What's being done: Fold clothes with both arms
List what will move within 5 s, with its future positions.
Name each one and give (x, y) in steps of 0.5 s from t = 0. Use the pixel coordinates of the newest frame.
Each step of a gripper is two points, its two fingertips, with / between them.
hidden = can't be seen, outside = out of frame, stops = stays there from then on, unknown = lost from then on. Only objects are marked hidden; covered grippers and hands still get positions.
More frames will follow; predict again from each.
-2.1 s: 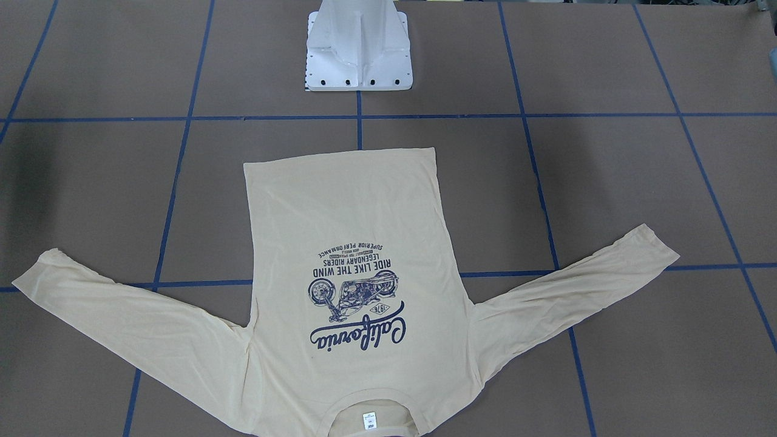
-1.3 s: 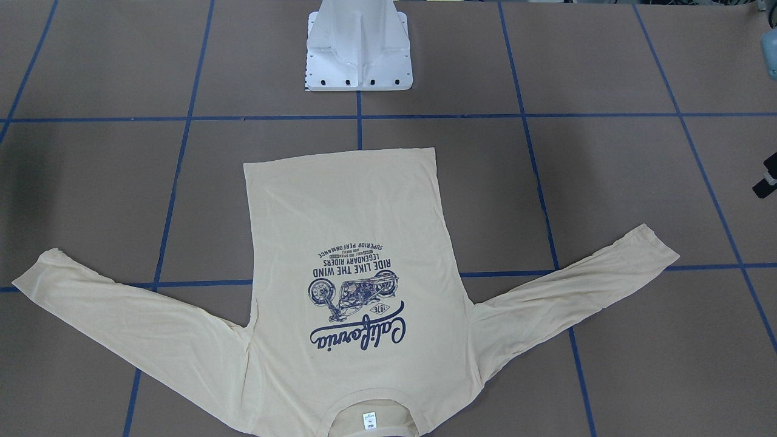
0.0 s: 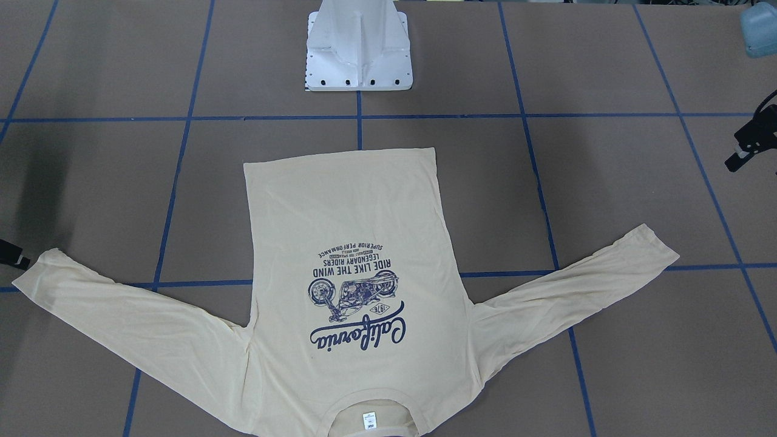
cream long-sleeve printed shirt: (345, 308) (345, 308) (345, 308) (346, 308) (347, 308) (348, 308) (361, 307) (375, 306) (379, 305) stops
robot's left gripper: outside/(731, 169) (775, 179)/(727, 169) (774, 180)/(726, 169) (773, 179)/(726, 169) (773, 178)/(726, 168) (772, 177)/(725, 166) (771, 175)/(724, 164) (770, 173)/(723, 162) (761, 176)/(715, 164) (705, 195)/(662, 180) (709, 231)/(668, 217)
robot's right gripper: (28, 265)/outside (37, 279)/(2, 279) (39, 283)/(6, 283) (35, 283)/(11, 282) (25, 285)/(25, 285) (58, 290)/(58, 290) (246, 298)/(245, 298) (392, 293)/(392, 293) (480, 278)/(469, 277) (508, 280)/(458, 274) (376, 258)/(332, 250)

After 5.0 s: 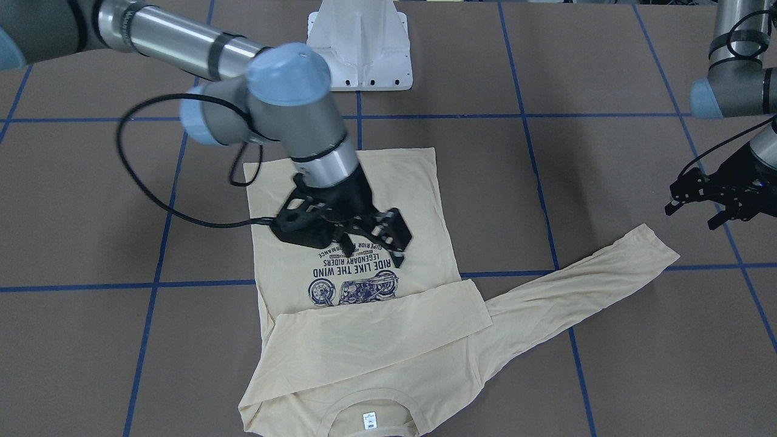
cream long-sleeve printed shirt: (381, 303) (381, 303) (381, 303) (381, 303) (381, 303) (381, 303) (380, 303) (379, 303) (372, 302) (364, 301) (362, 301)
robot's left gripper: (708, 227)/(667, 213) (707, 262)/(671, 250) (698, 262)/(677, 255) (695, 261)/(676, 254) (691, 261)/(672, 254) (685, 259)/(668, 253) (673, 254)/(672, 254) (634, 237)/(634, 237) (470, 233)/(470, 233) (315, 239)/(315, 239) (277, 252)/(257, 250)
robot's right gripper: (397, 264)/(351, 255) (223, 219)/(184, 214) (163, 213)/(124, 210) (160, 215)/(121, 211) (160, 216)/(121, 212) (159, 216)/(120, 212) (159, 216)/(119, 212) (157, 215)/(118, 211) (118, 227)/(77, 222) (50, 252)/(5, 247) (45, 256)/outside

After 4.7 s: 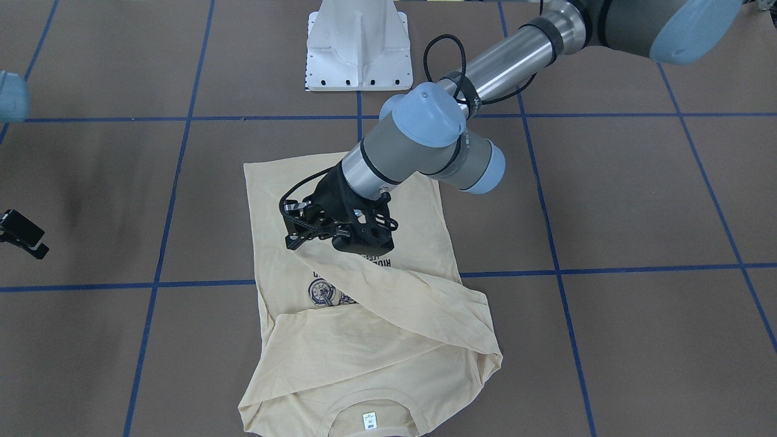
robot's left gripper: (292, 244)/(292, 244) (274, 251)/(248, 248) (317, 234)/(272, 225) (421, 212)/(382, 196) (466, 195)/(429, 172) (472, 196)/(435, 175) (472, 196)/(435, 175) (473, 197)/(436, 176) (473, 199)/(436, 180) (462, 175)/(428, 166) (447, 143)/(420, 141)
robot's right gripper: (44, 254)/outside (54, 254)/(9, 248) (142, 222)/(110, 213) (210, 180)/(184, 170) (243, 163)/(218, 155) (258, 160)/(232, 152) (264, 162)/(239, 155) (260, 167)/(244, 162) (252, 166)/(251, 166) (244, 154)/(244, 154) (245, 140)/(245, 140)

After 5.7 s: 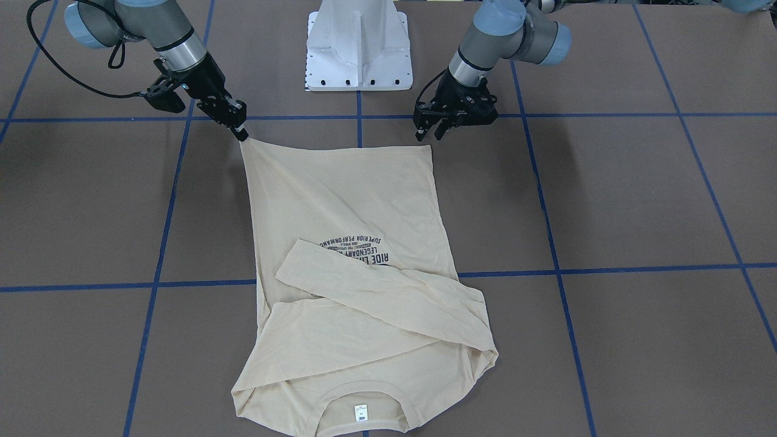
cream long-sleeve printed shirt: (357, 294) (357, 294) (356, 293) (355, 289) (351, 266) (348, 244) (348, 236) (349, 248) (351, 277) (352, 286) (353, 290)
robot's left gripper: (436, 138)/(417, 139) (434, 142)/(418, 143) (428, 144)/(423, 145) (424, 143)/(424, 143) (418, 110)/(418, 110) (424, 78)/(424, 78) (431, 67)/(431, 67) (428, 124)/(428, 124) (461, 211)/(461, 211) (471, 264)/(470, 264) (481, 316)/(481, 316)
robot's right gripper: (245, 139)/(245, 139) (244, 140)/(244, 140) (244, 140)/(244, 140) (242, 140)/(242, 140) (238, 126)/(238, 126) (245, 99)/(244, 99) (248, 88)/(247, 88) (241, 147)/(241, 147) (227, 244)/(227, 244) (231, 303)/(230, 303) (238, 335)/(238, 335)

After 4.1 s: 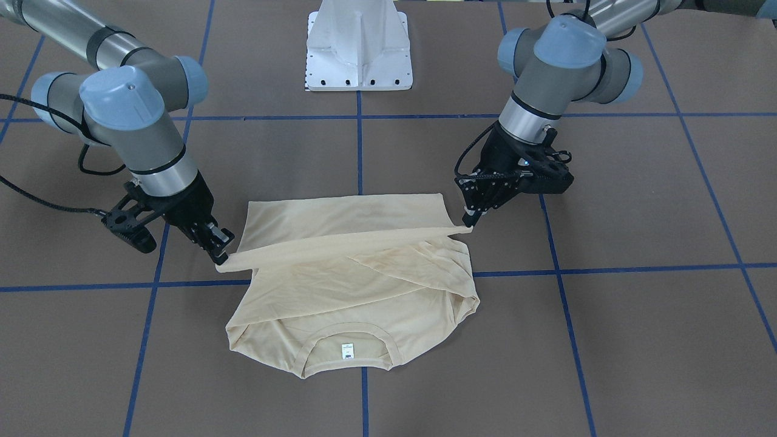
cream long-sleeve printed shirt: (351, 283) (352, 287) (353, 290) (353, 291) (352, 291) (352, 291) (352, 291) (352, 291) (346, 275) (336, 249) (330, 224)
robot's left gripper: (466, 222)/(466, 222) (473, 278)/(473, 278) (482, 320)/(482, 320) (515, 333)/(491, 336) (545, 322)/(520, 322) (563, 318)/(537, 317) (566, 317)/(540, 316) (566, 317)/(540, 316) (563, 316)/(537, 315) (540, 296)/(515, 294) (483, 245)/(461, 244)
robot's right gripper: (223, 259)/(223, 259) (233, 311)/(233, 311) (239, 341)/(239, 340) (234, 378)/(208, 363) (239, 306)/(206, 285) (260, 246)/(235, 229) (264, 239)/(241, 224) (259, 238)/(245, 228) (247, 221)/(247, 221) (273, 146)/(272, 146) (297, 91)/(290, 88)

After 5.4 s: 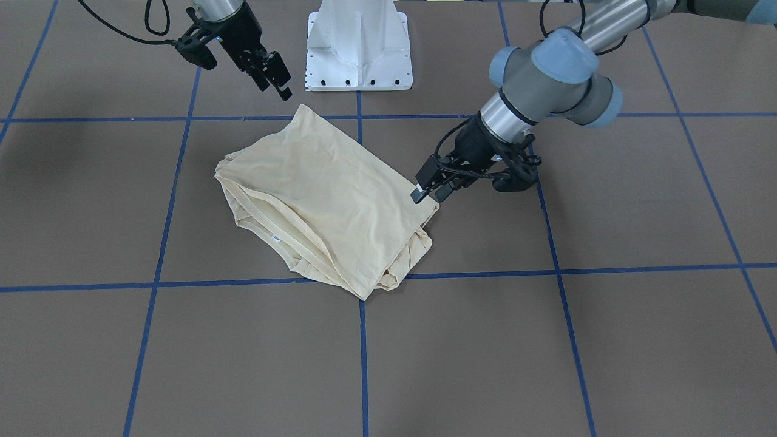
cream long-sleeve printed shirt: (328, 206) (328, 206) (328, 206) (328, 206) (332, 209) (340, 215) (347, 220) (356, 233) (366, 248) (370, 255) (370, 255)
robot's left gripper: (437, 199)/(414, 200) (446, 195)/(426, 199) (440, 191)/(422, 195) (439, 194)/(422, 197) (441, 200)/(424, 203) (435, 206)/(429, 207) (444, 233)/(444, 233) (452, 311)/(450, 311) (470, 329)/(447, 329) (474, 321)/(450, 321) (476, 320)/(452, 320)
robot's right gripper: (286, 101)/(266, 92) (265, 163)/(239, 148) (262, 182)/(233, 168) (260, 187)/(231, 173) (259, 189)/(230, 174) (258, 192)/(229, 176) (260, 192)/(231, 176) (275, 187)/(245, 172) (305, 174)/(276, 161) (323, 161)/(299, 146) (328, 169)/(308, 153)

